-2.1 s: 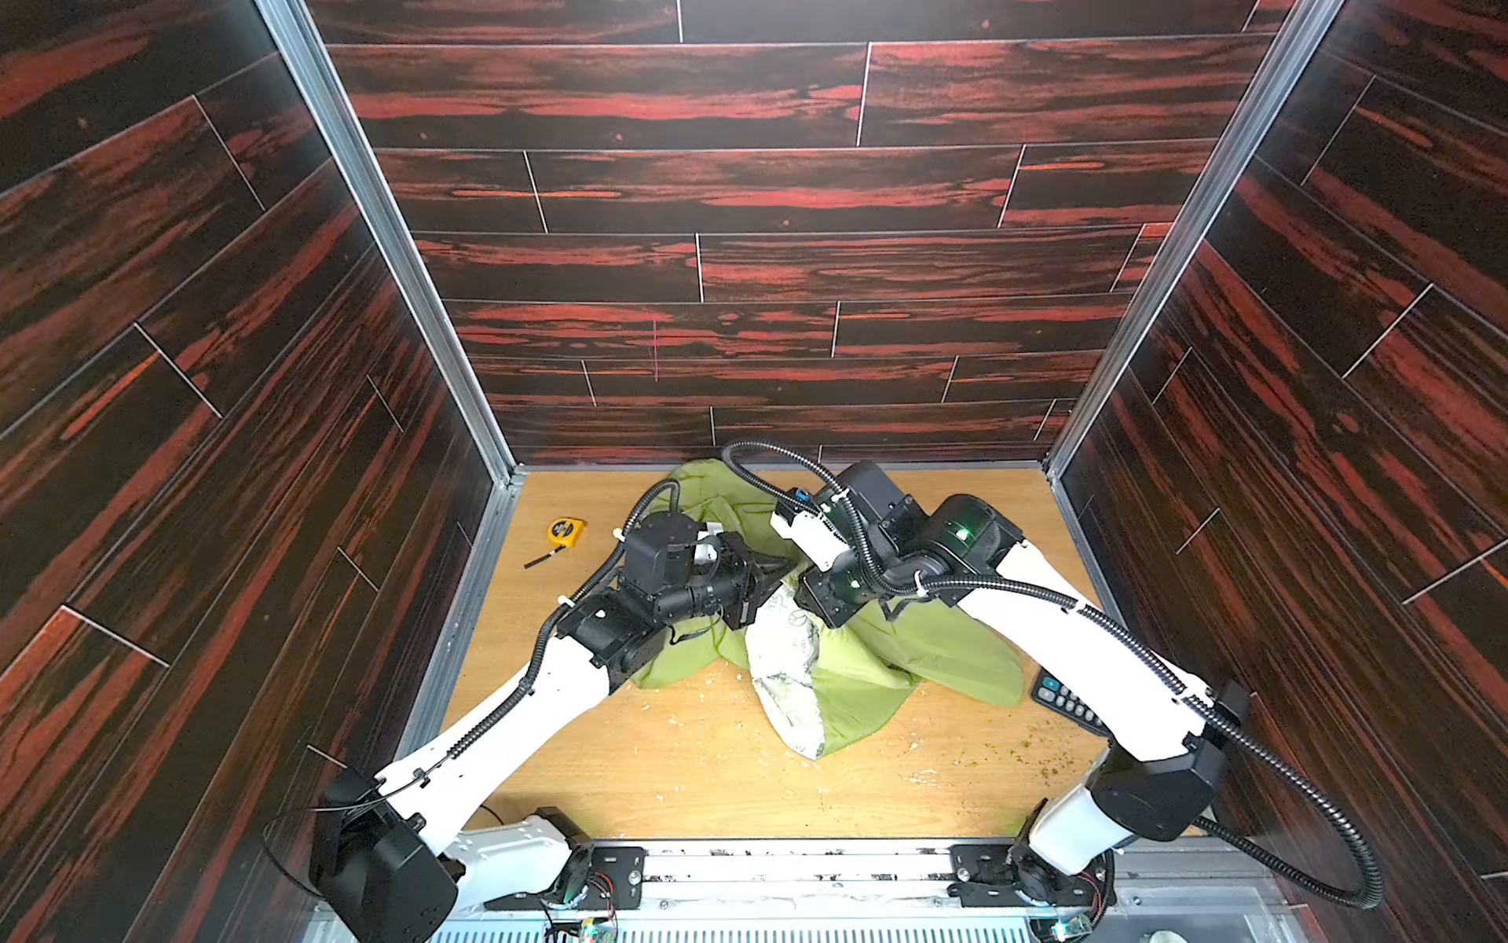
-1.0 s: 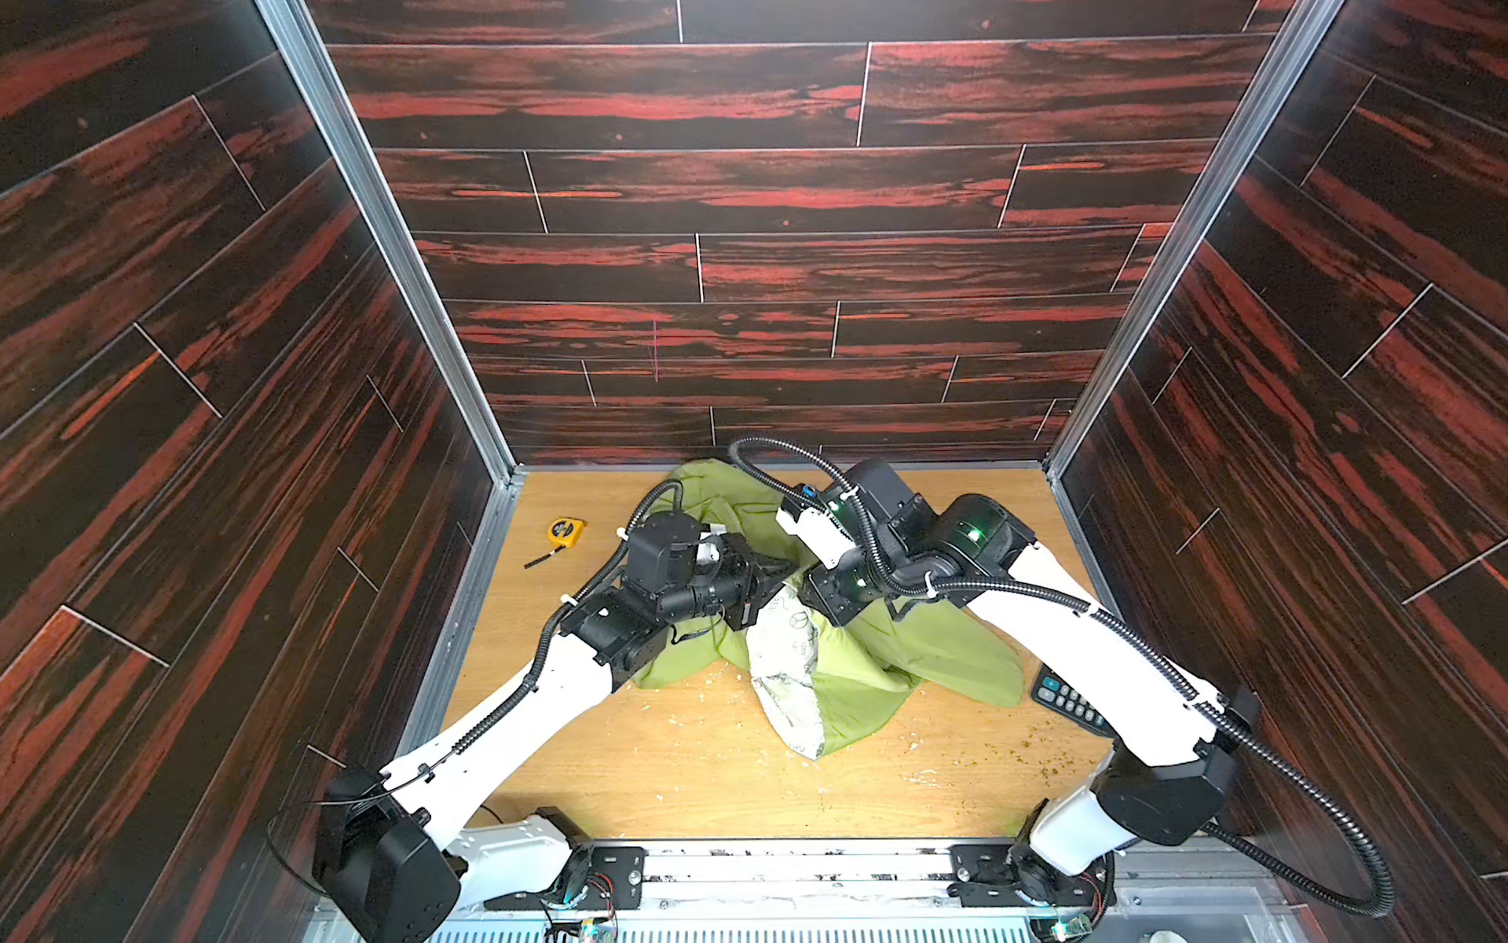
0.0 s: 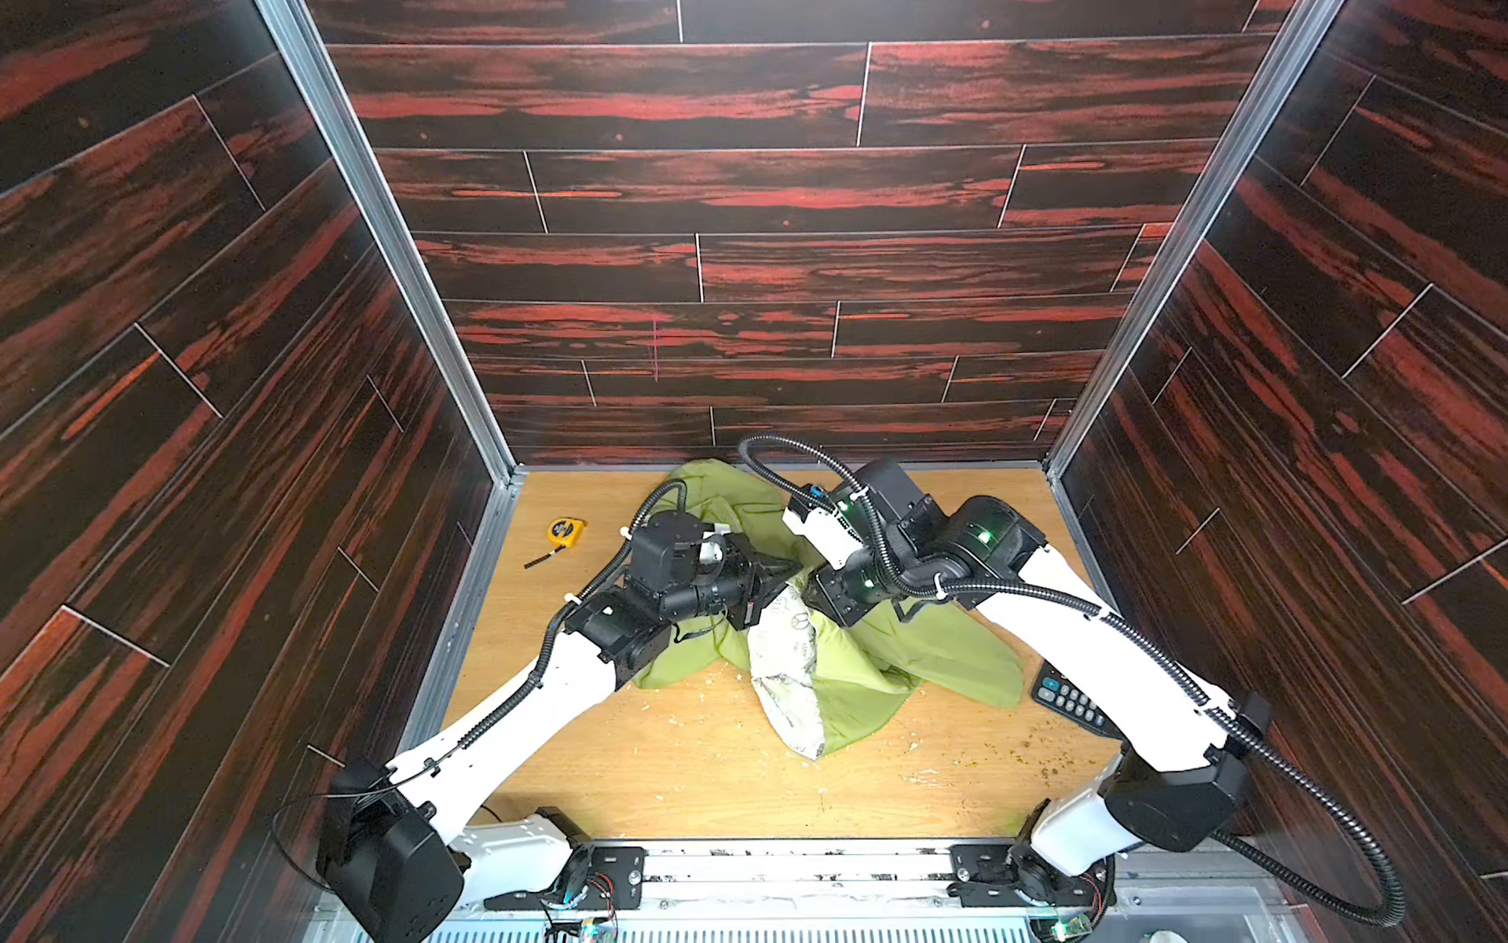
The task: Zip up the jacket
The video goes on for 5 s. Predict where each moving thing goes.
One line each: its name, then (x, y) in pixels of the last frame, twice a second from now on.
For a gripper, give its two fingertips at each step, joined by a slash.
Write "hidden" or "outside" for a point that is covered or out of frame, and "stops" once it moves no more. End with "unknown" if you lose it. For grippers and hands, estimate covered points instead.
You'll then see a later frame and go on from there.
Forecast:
robot's left gripper: (801, 568)/(802, 567) (802, 568)/(802, 567) (802, 568)/(802, 567) (802, 569)/(803, 568) (803, 570)/(803, 569) (803, 570)/(804, 570) (804, 569)/(804, 568) (779, 582)/(788, 555) (765, 604)/(779, 589) (778, 610)/(796, 603) (802, 607)/(811, 604)

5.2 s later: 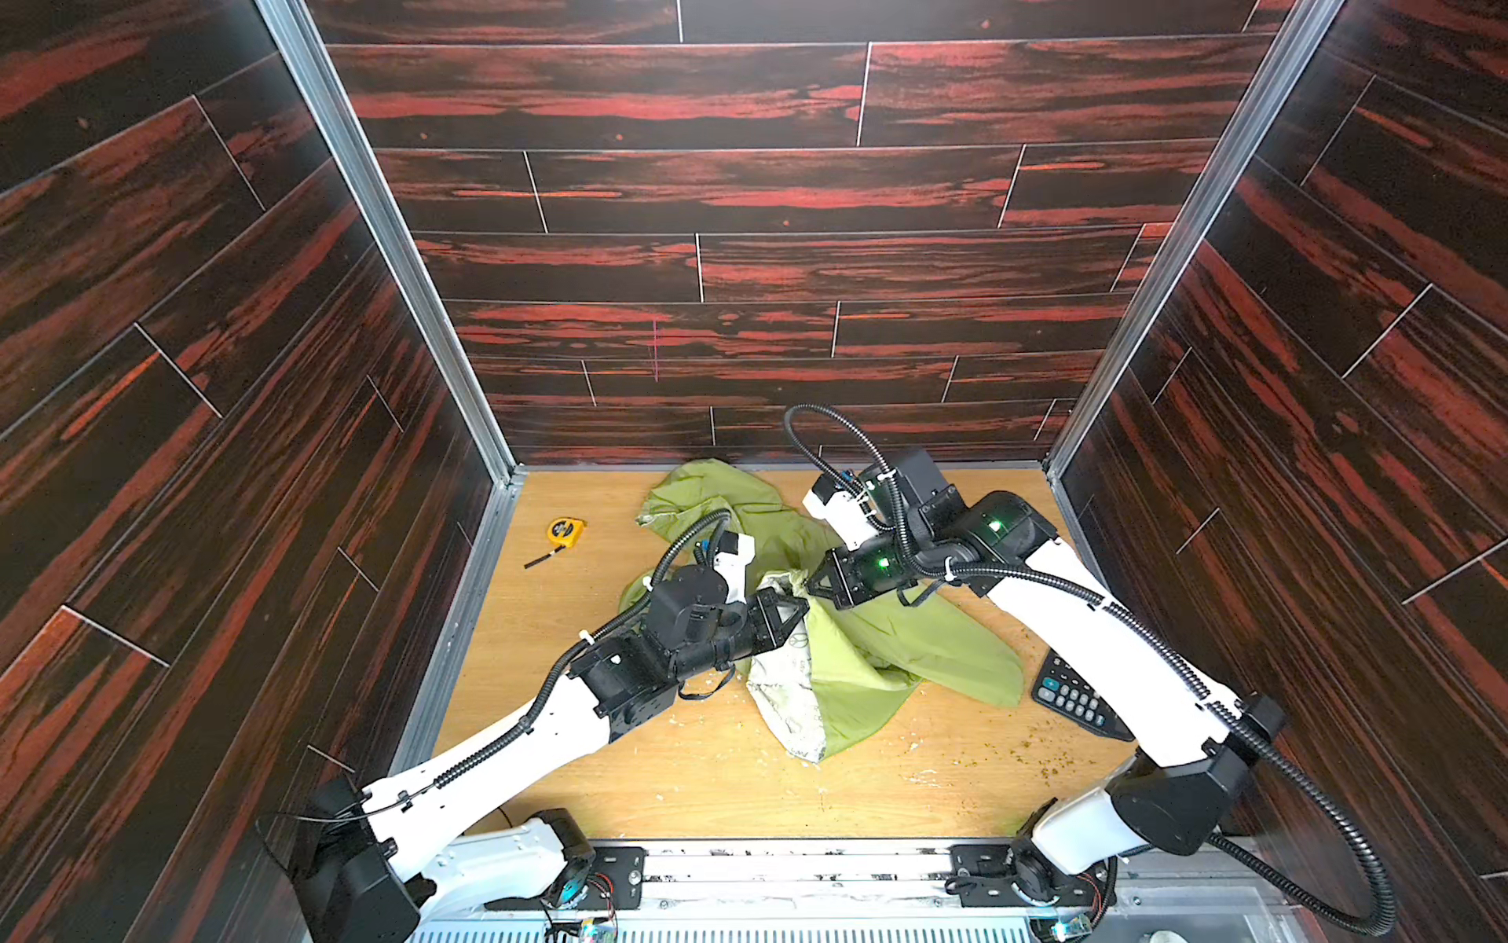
green jacket: (815, 613) (815, 613) (815, 613) (815, 613) (815, 613) (815, 613) (803, 598) (818, 509) (828, 524) (818, 582) (810, 615)
robot's left gripper: (806, 606)/(806, 606) (782, 612)/(784, 611) (790, 608)/(806, 602) (784, 605)/(806, 594) (791, 603)/(803, 598) (774, 601)/(775, 601) (725, 600)/(726, 599) (768, 377)/(769, 376) (746, 447)/(748, 447) (635, 587)/(637, 587) (587, 613)/(589, 612)
robot's right gripper: (809, 587)/(810, 587) (811, 593)/(811, 593) (810, 595)/(810, 595) (810, 598)/(810, 598) (809, 598)/(810, 598) (818, 587)/(818, 587) (833, 541)/(834, 541) (907, 359)/(907, 360) (914, 450)/(914, 450) (911, 564)/(911, 564) (933, 541)/(934, 541)

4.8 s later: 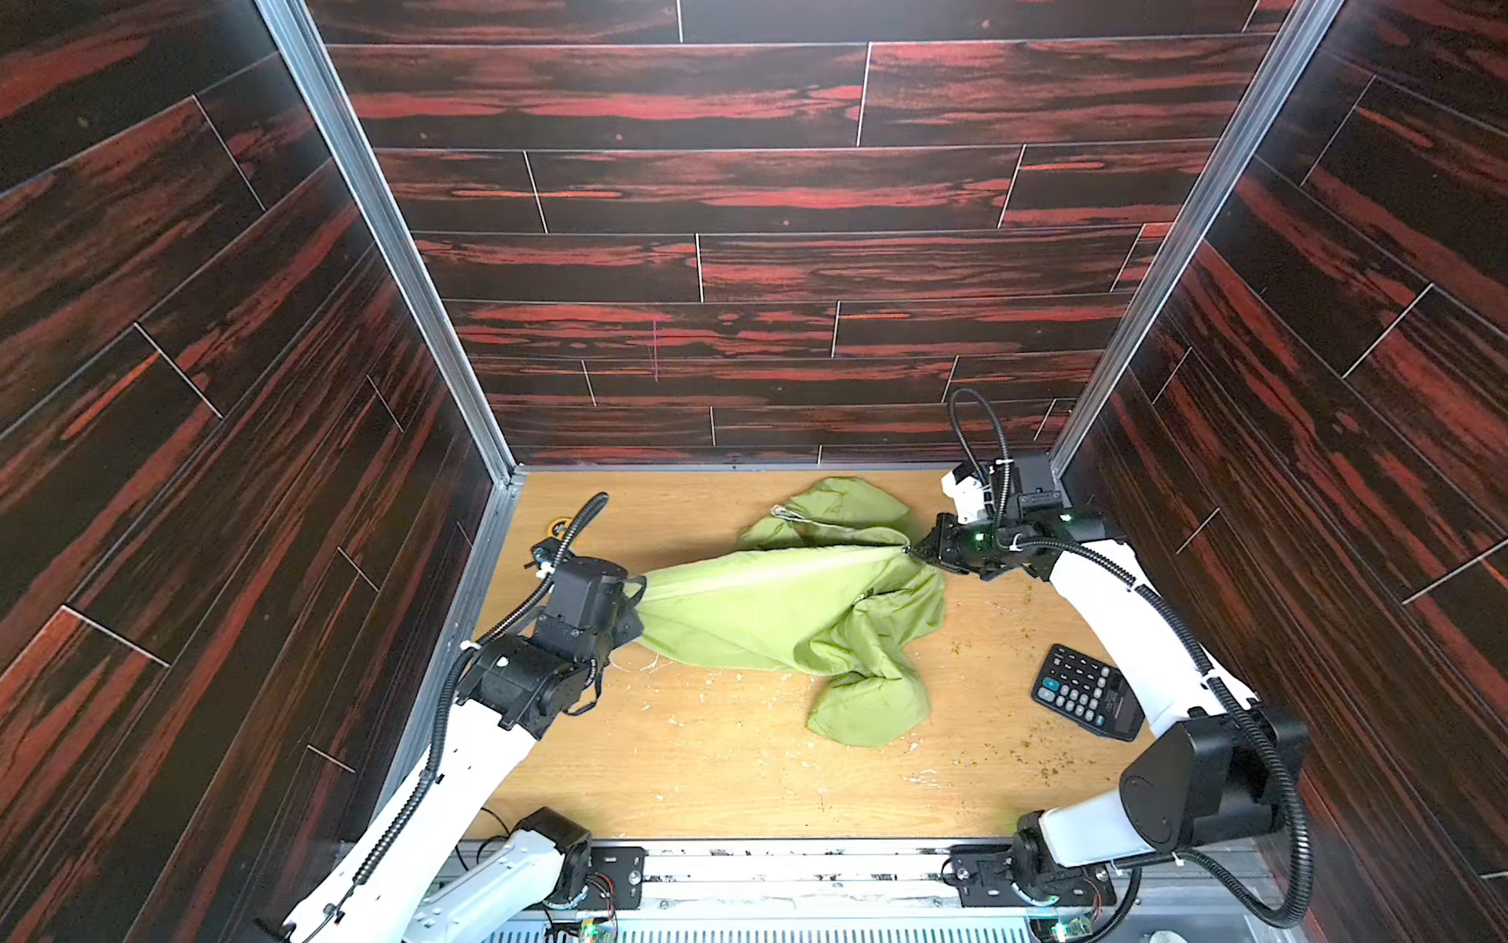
green jacket: (808, 606) (813, 625) (815, 571) (815, 423) (801, 502) (790, 586) (773, 612) stops
robot's left gripper: (607, 606)/(609, 605) (581, 616)/(583, 615) (590, 580)/(591, 579) (590, 327)/(591, 325) (597, 469)/(598, 468) (566, 638)/(567, 637) (499, 650)/(557, 605) (464, 587)/(532, 550) (486, 620)/(550, 588) (508, 657)/(568, 631) (539, 620)/(596, 604)
robot's right gripper: (917, 551)/(918, 551) (962, 536)/(963, 536) (967, 503)/(967, 503) (1031, 300)/(1031, 301) (978, 481)/(978, 481) (931, 664)/(931, 664) (962, 607)/(987, 627) (1055, 473)/(1090, 490) (1041, 493)/(1081, 512) (1006, 606)/(1047, 619) (992, 585)/(1035, 594)

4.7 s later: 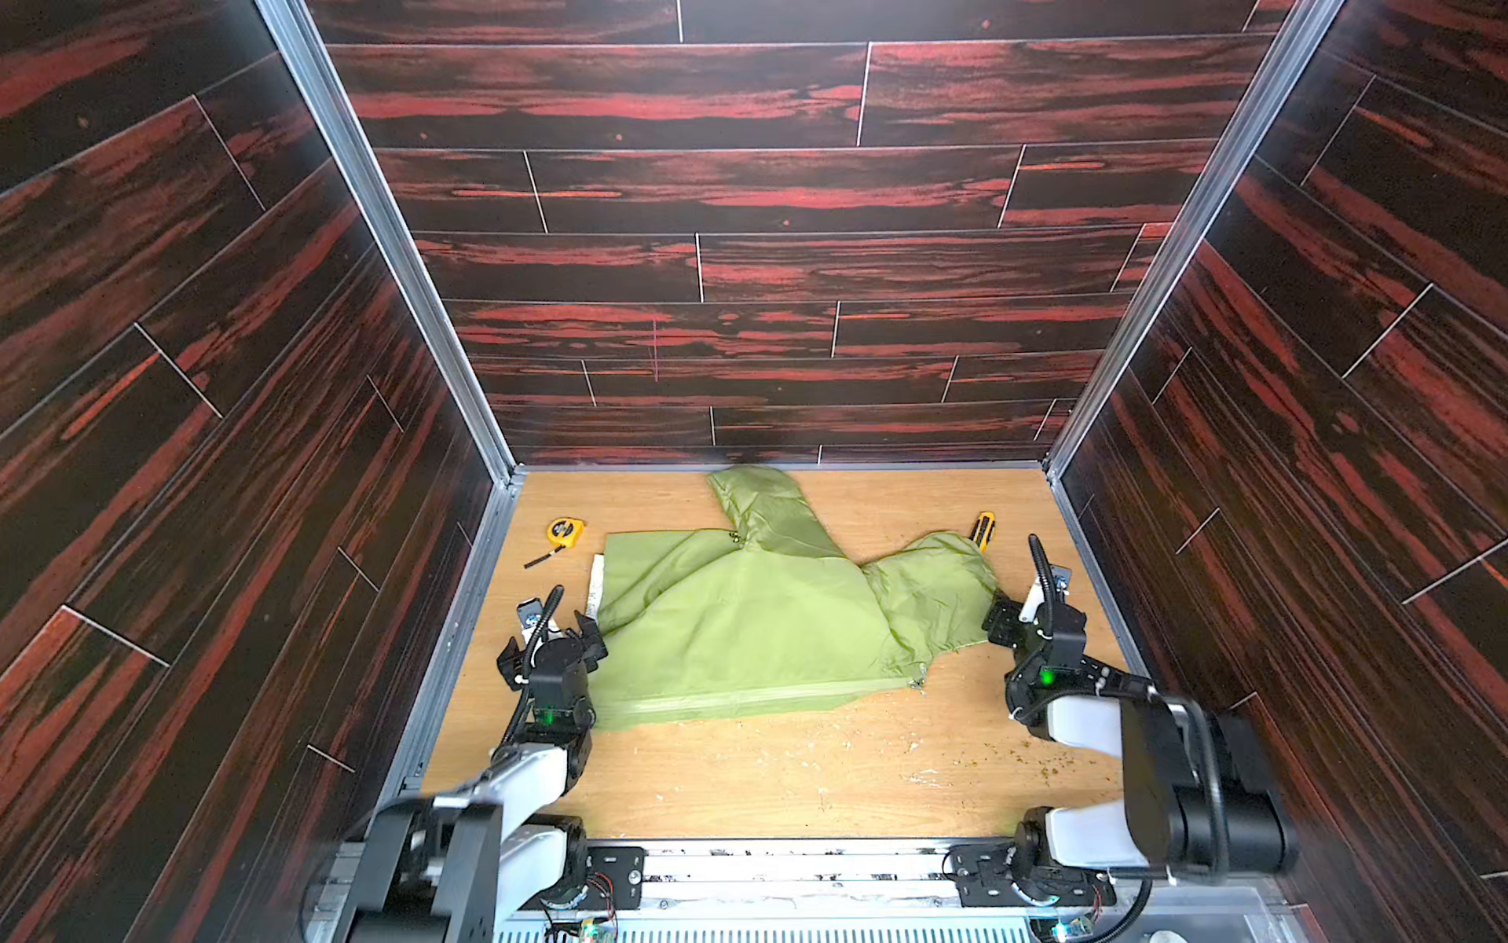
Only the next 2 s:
robot's left gripper: (516, 639)/(576, 615) (538, 604)/(594, 586) stops

